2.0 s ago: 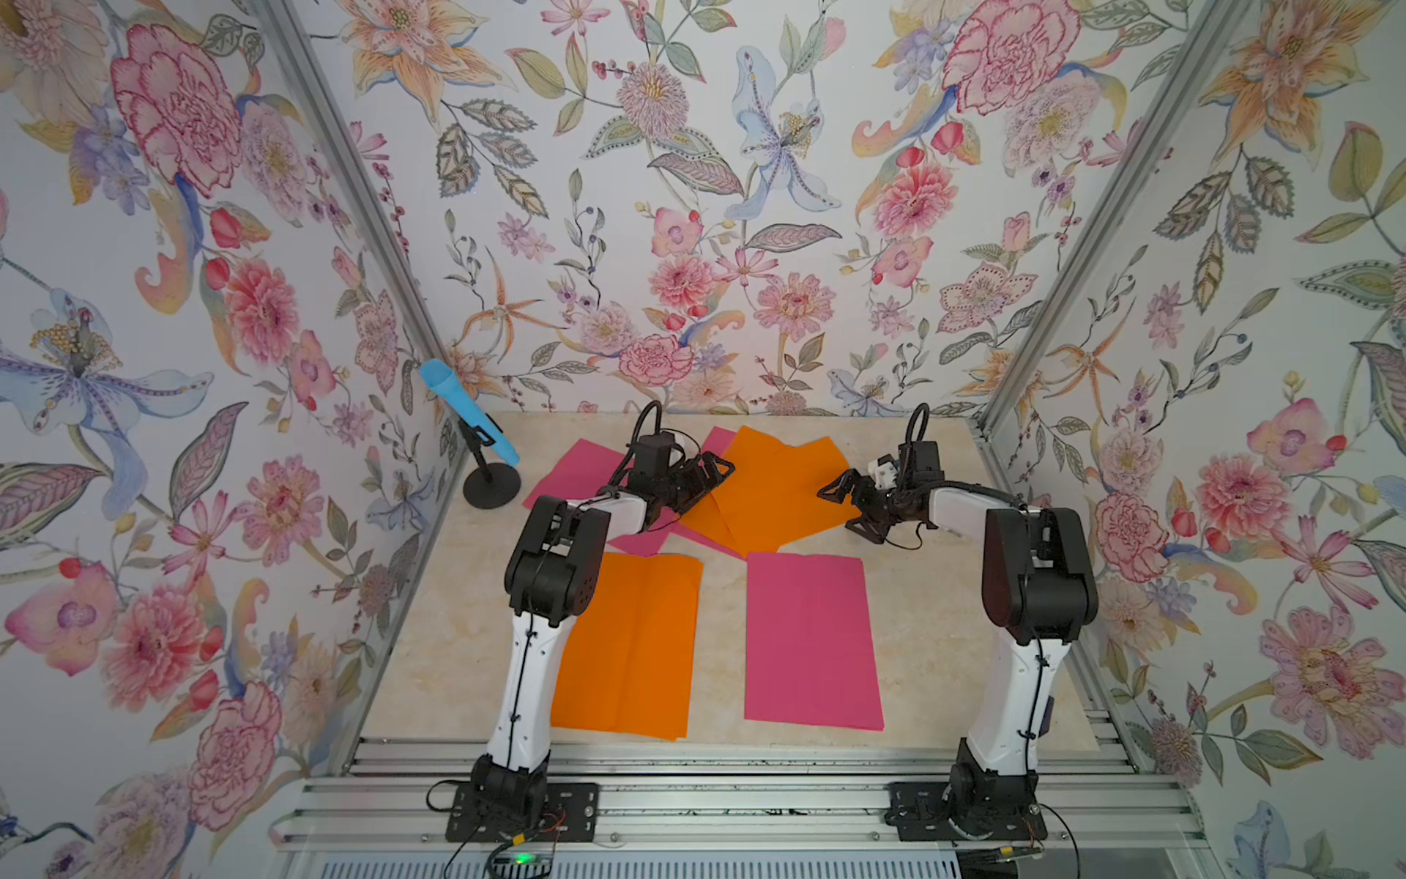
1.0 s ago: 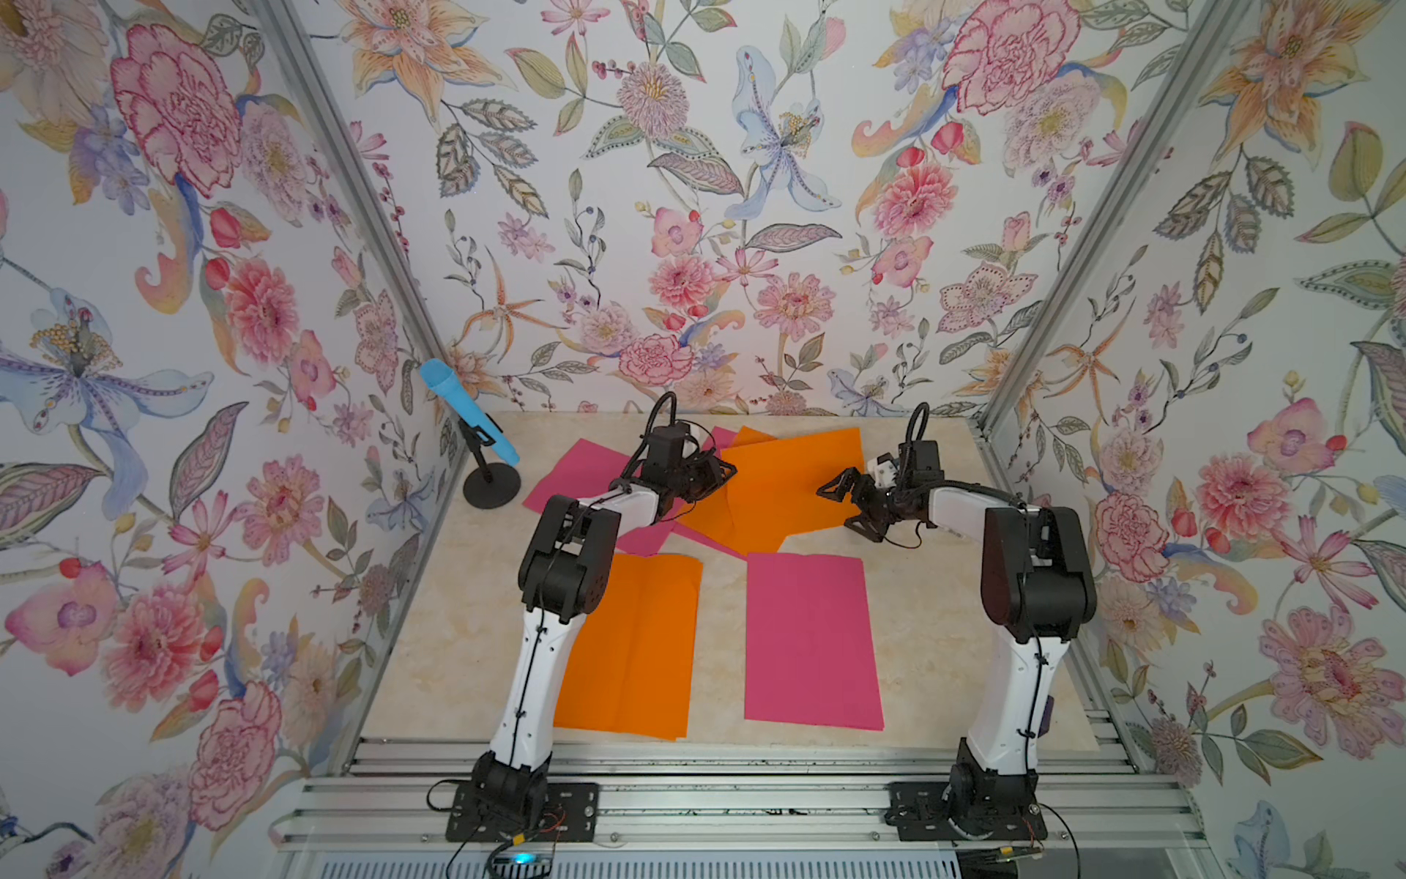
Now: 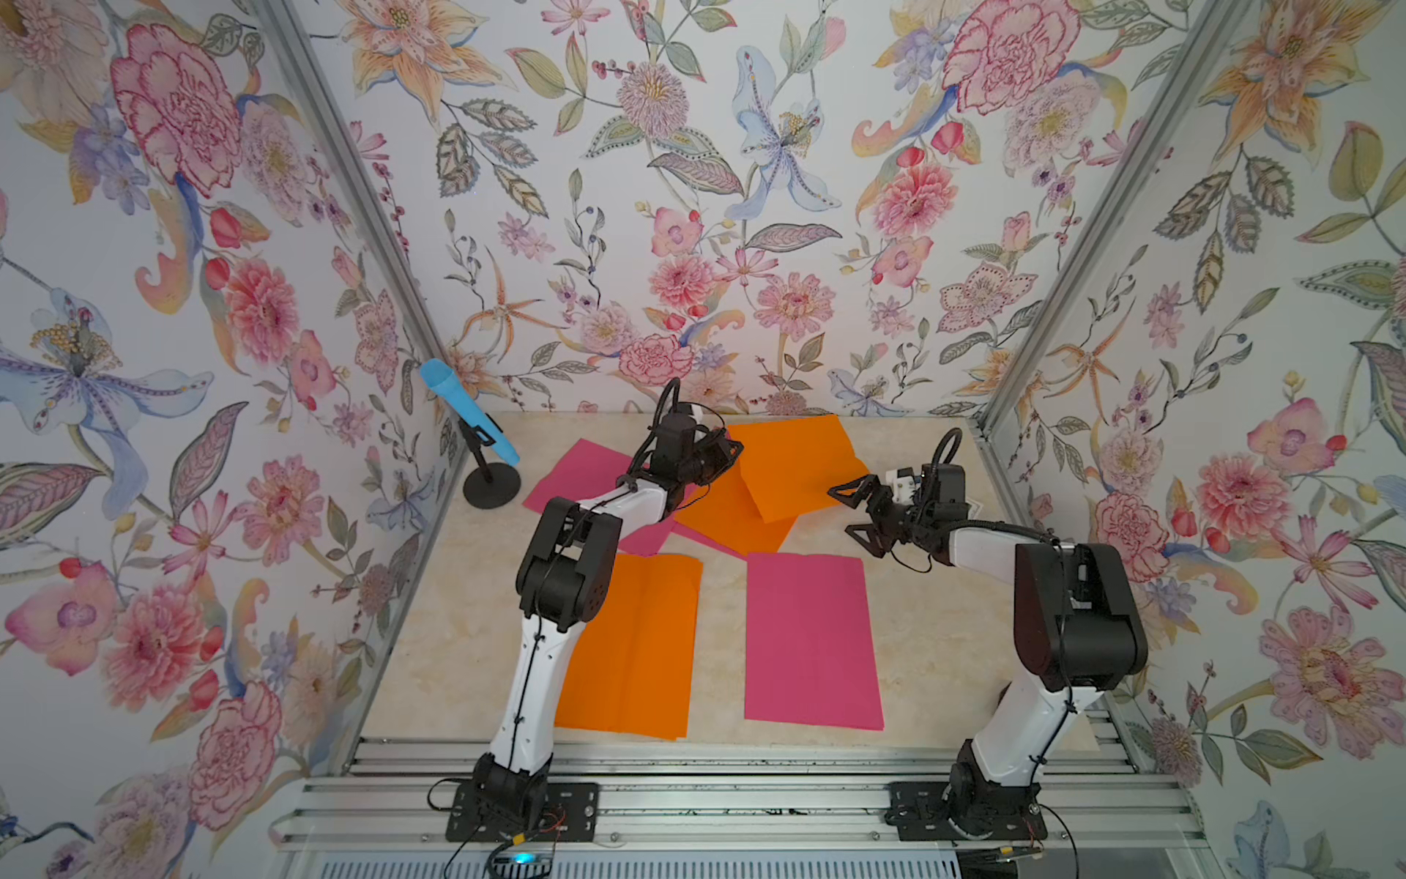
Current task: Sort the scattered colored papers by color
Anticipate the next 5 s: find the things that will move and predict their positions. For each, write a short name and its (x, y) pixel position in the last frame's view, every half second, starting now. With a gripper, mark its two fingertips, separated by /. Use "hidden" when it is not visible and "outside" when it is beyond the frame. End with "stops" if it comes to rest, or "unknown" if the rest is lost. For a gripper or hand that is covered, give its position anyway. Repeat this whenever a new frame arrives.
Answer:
orange paper sheet: (795, 466) (806, 472) (806, 475) (806, 477) (803, 484) (795, 491) (805, 490) (783, 487) (687, 508) (634, 570) (623, 620)
robot's left gripper: (743, 446)/(743, 445) (753, 453)/(753, 452) (757, 468)/(757, 467) (757, 460)/(757, 459) (757, 470)/(757, 469) (748, 484)/(752, 468) (704, 518)/(722, 487) (661, 503)/(699, 483) (578, 525)/(622, 501) (560, 524)/(602, 498) (564, 530)/(604, 503)
robot's right gripper: (830, 492)/(845, 528) (826, 497)/(830, 537) (832, 503)/(826, 536) (834, 507)/(828, 530) (832, 516)/(831, 522) (831, 514)/(831, 515) (831, 473)/(831, 474) (787, 472)/(788, 473) (684, 490)/(685, 491) (659, 560)/(660, 561) (655, 601)/(655, 602)

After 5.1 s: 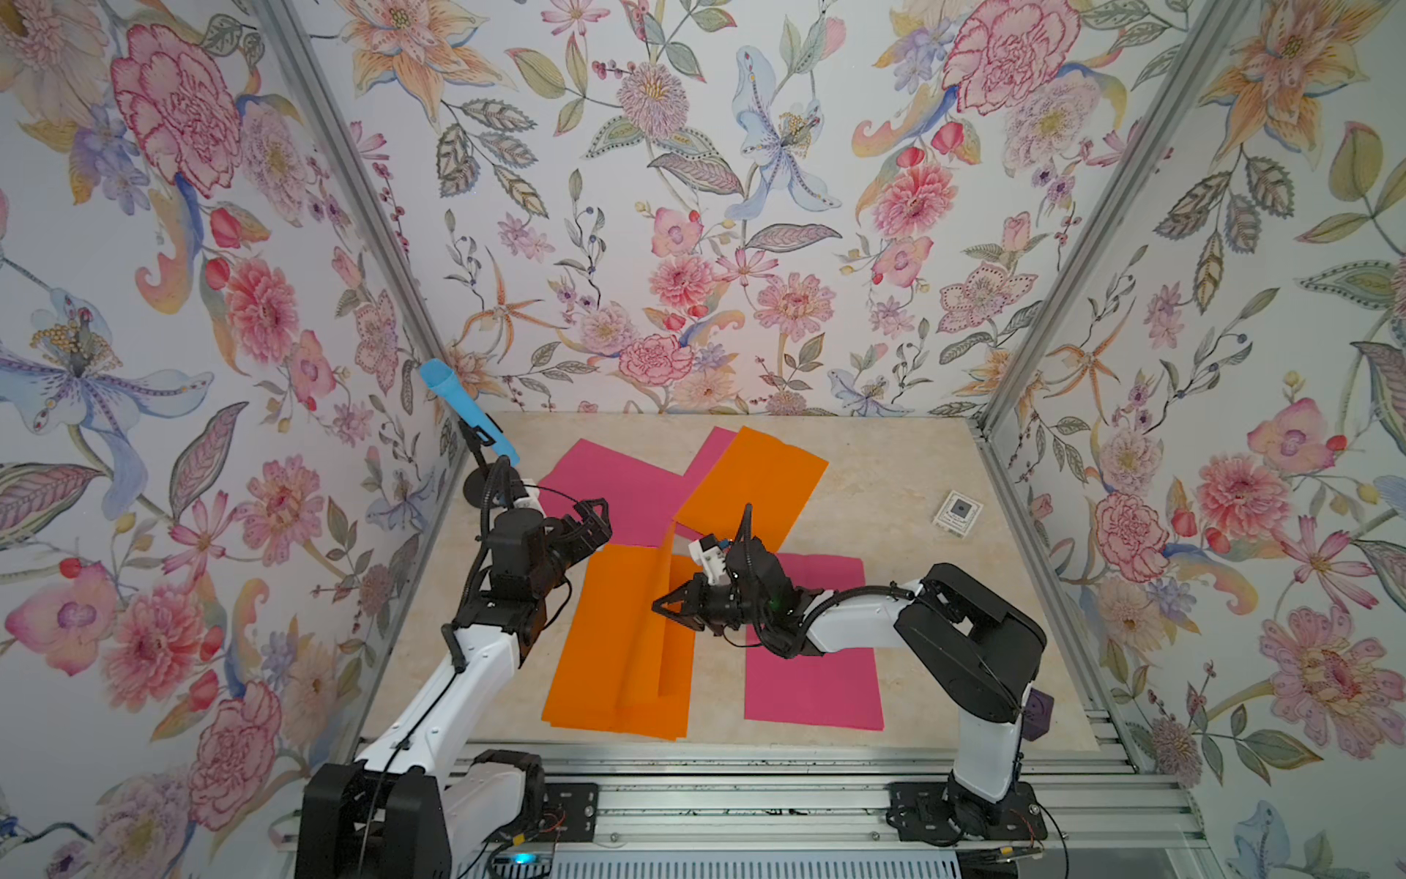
robot's left gripper: (564, 530)/(605, 503) (566, 533)/(606, 507) (569, 536)/(609, 510) (590, 506)/(631, 484) (653, 452)/(696, 444) (683, 446)/(723, 446) (693, 462)/(731, 459) (706, 464)/(741, 459) (723, 470)/(755, 464) (734, 473)/(761, 462) (730, 463)/(759, 454)
robot's right gripper: (653, 606)/(654, 606) (660, 610)/(666, 616) (670, 614)/(692, 623) (752, 553)/(788, 572) (793, 501)/(823, 528) (788, 495)/(812, 527) (783, 484)/(807, 516) (777, 474)/(798, 508) stops

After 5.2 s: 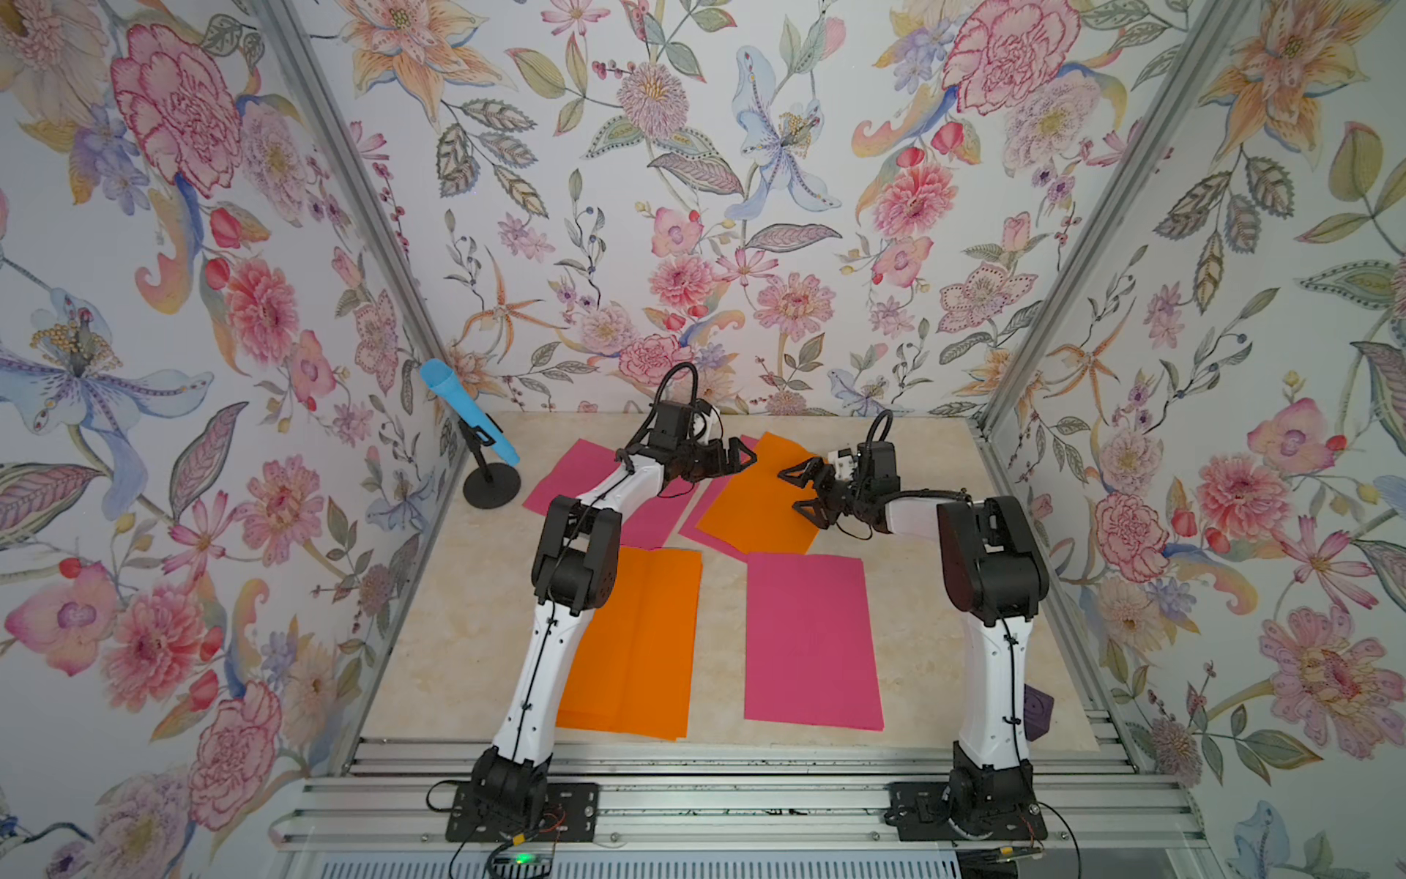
orange paper sheet: (767, 499) (769, 499) (769, 499) (773, 492) (776, 496) (779, 500) (783, 496) (791, 482) (782, 469) (755, 460) (674, 464)
robot's left gripper: (724, 465)/(756, 457) (724, 466)/(757, 459) (726, 472)/(762, 467) (744, 476)/(776, 470) (756, 480)/(781, 468) (758, 465)/(781, 453) (752, 472)/(776, 462) (739, 477)/(765, 467) (725, 475)/(754, 468) (659, 516)/(695, 506) (566, 514)/(609, 498)
robot's right gripper: (780, 474)/(793, 504) (810, 466)/(832, 497) (811, 495)/(835, 528) (795, 480)/(812, 513) (800, 477)/(814, 511) (803, 485)/(815, 510) (823, 472)/(833, 485) (842, 466)/(843, 467) (845, 436)/(846, 437) (747, 433)/(748, 434) (676, 446)/(678, 446)

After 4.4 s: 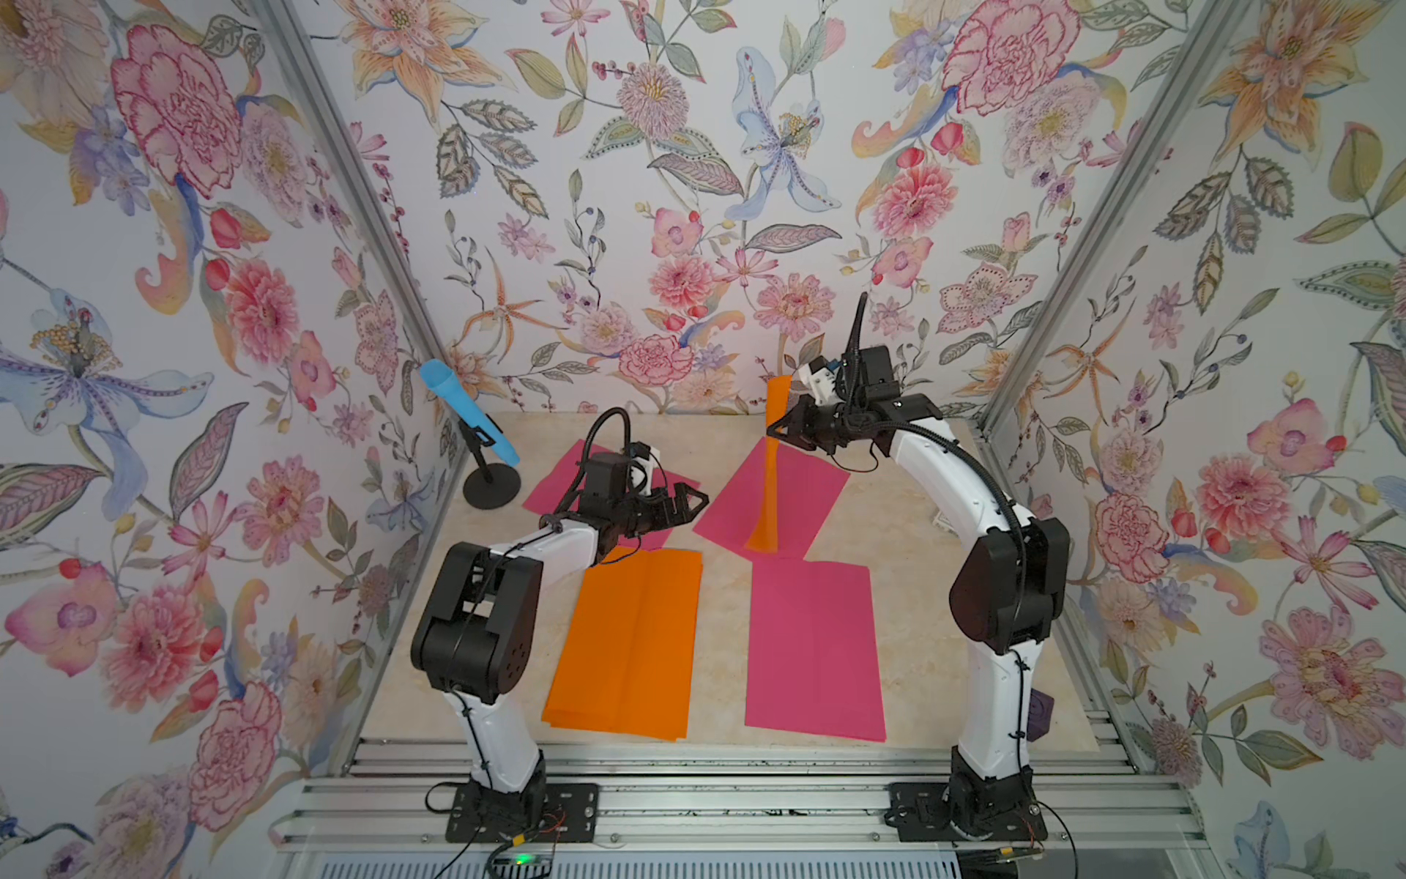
orange paper sheet: (771, 459) (691, 463) (639, 532) (628, 596) (626, 633) stops
robot's left gripper: (673, 509)/(707, 499) (590, 511)/(632, 498) (519, 527)/(561, 501) (532, 536)/(571, 510) (552, 561)/(589, 535) (557, 564)/(594, 539) (603, 503)/(645, 490) (688, 449)/(727, 449) (699, 456)/(737, 458) (708, 467)/(744, 467) (735, 476)/(767, 476)
robot's right gripper: (769, 430)/(770, 430) (693, 442)/(694, 443) (653, 492)/(653, 493) (671, 566)/(671, 567) (675, 597)/(676, 598) (675, 590)/(691, 605) (735, 523)/(768, 544) (801, 500)/(831, 527) (805, 504)/(833, 535) (801, 505)/(829, 537) (788, 486)/(811, 519)

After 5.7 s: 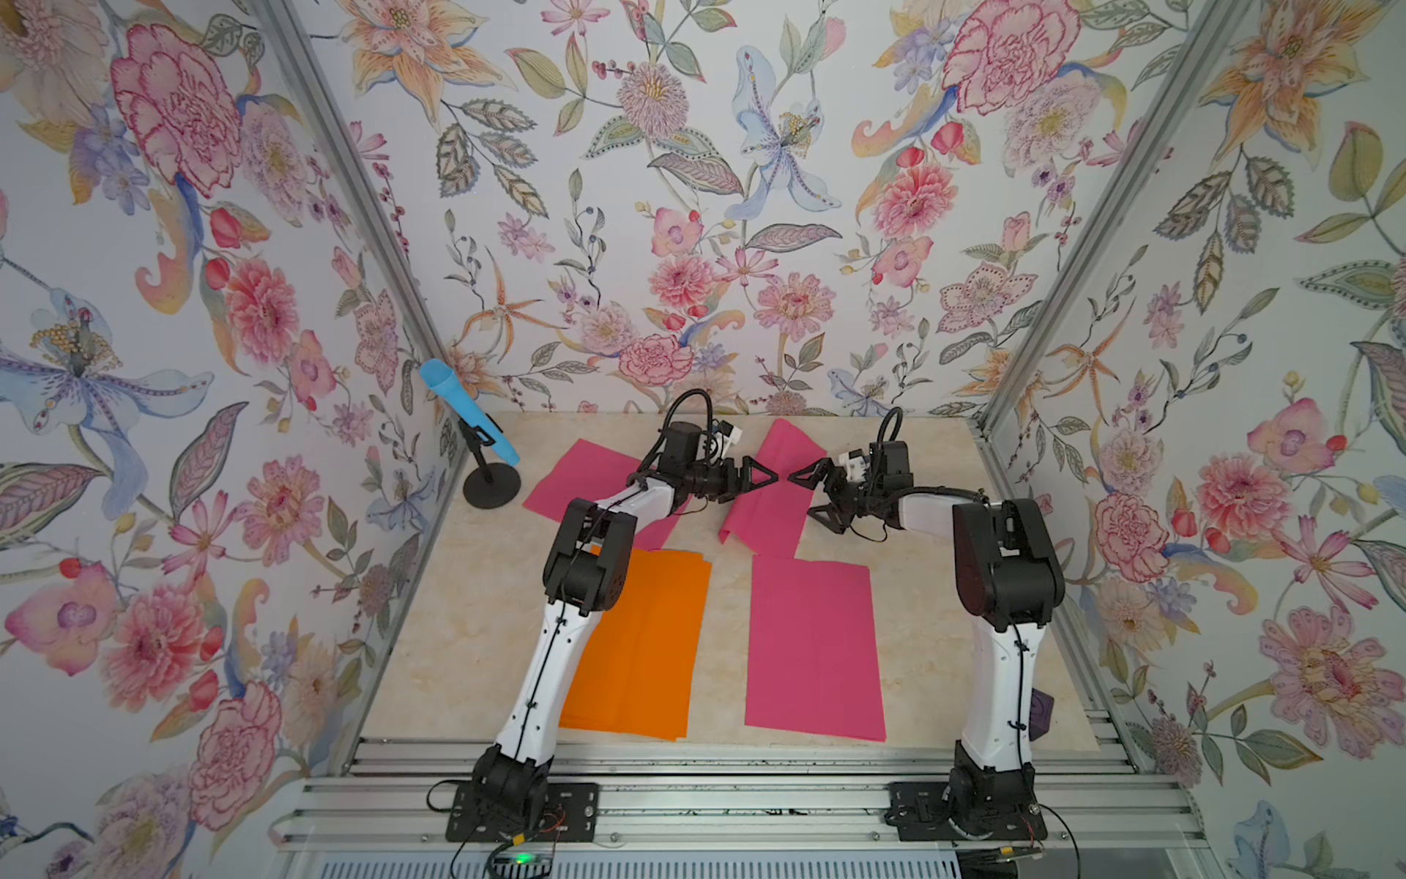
pink paper sheet: (773, 492) (771, 490) (768, 488) (766, 488) (761, 486) (758, 486) (743, 473) (747, 436) (806, 435) (816, 530) (822, 585)
robot's left gripper: (757, 487)/(778, 477) (766, 464)/(777, 453) (750, 469)/(774, 462) (740, 462)/(754, 461) (739, 471)/(741, 471) (732, 473)/(741, 472) (731, 469)/(731, 469) (735, 419)/(736, 419) (817, 409)/(817, 409) (796, 547)/(796, 547) (833, 574)/(833, 574)
robot's right gripper: (789, 478)/(807, 511) (789, 478)/(807, 511) (789, 478)/(807, 511) (790, 478)/(807, 511) (795, 477)/(812, 510) (801, 480)/(819, 514) (811, 476)/(828, 511) (825, 471)/(842, 506) (862, 483)/(879, 520) (909, 490)/(928, 528) (905, 518)/(925, 556)

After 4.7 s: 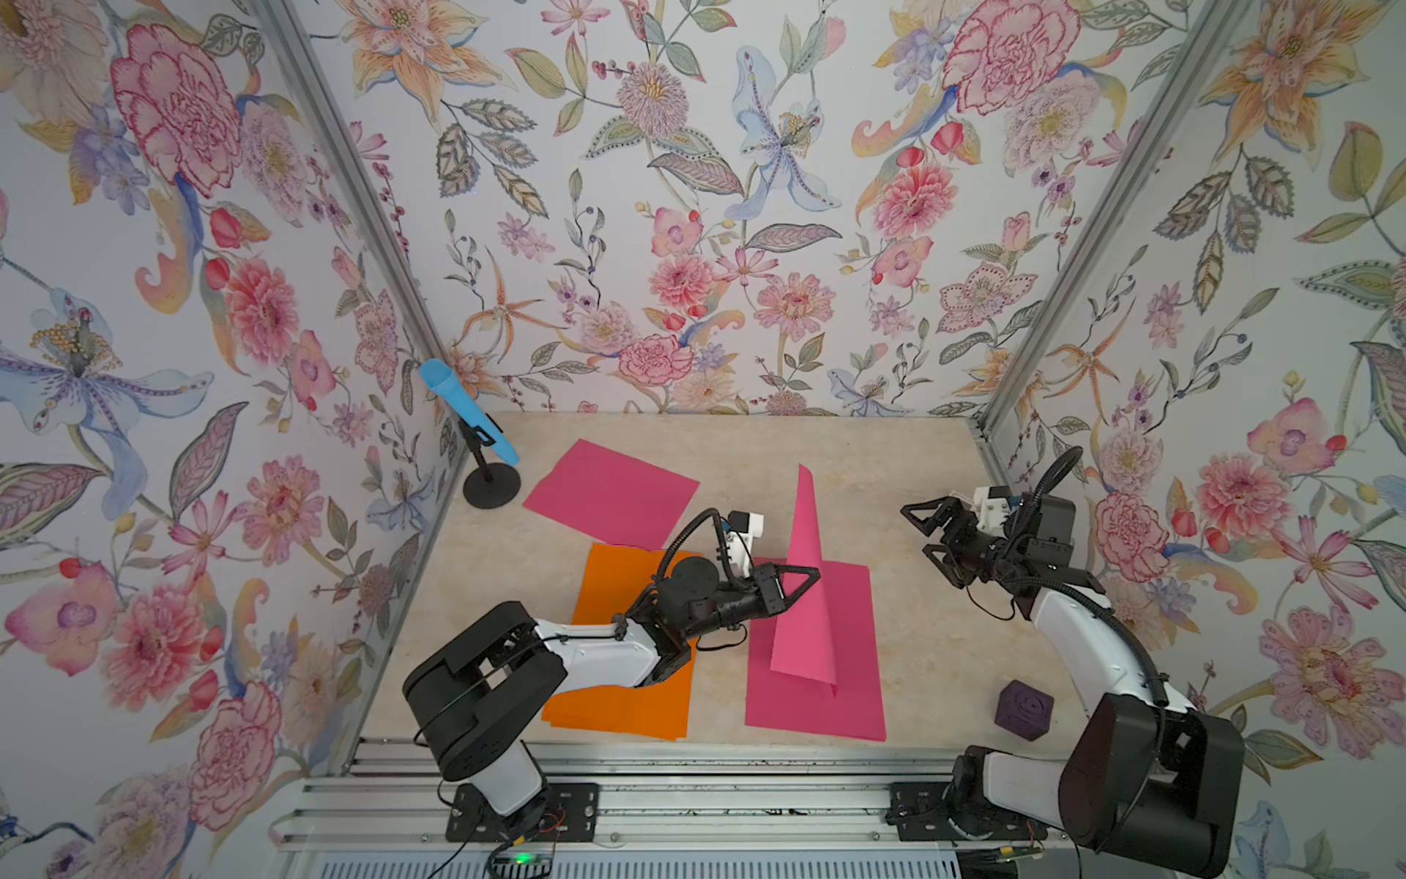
pink paper sheet: (804, 582) (825, 604) (826, 633) stops
robot's left gripper: (816, 573)/(817, 573) (832, 585)/(832, 584) (810, 626)/(810, 625) (802, 616)/(802, 616) (787, 628)/(799, 625) (745, 586)/(767, 581) (719, 576)/(748, 571) (642, 502)/(685, 488) (607, 476)/(651, 461) (624, 481)/(665, 468) (674, 464)/(712, 453)
robot's right gripper: (904, 509)/(924, 547) (905, 518)/(925, 555) (894, 524)/(915, 559) (880, 531)/(904, 566) (878, 533)/(902, 567) (870, 550)/(899, 582) (859, 590)/(894, 622) (846, 592)/(881, 622) (849, 534)/(886, 559) (830, 525)/(867, 550) (822, 512)/(858, 537)

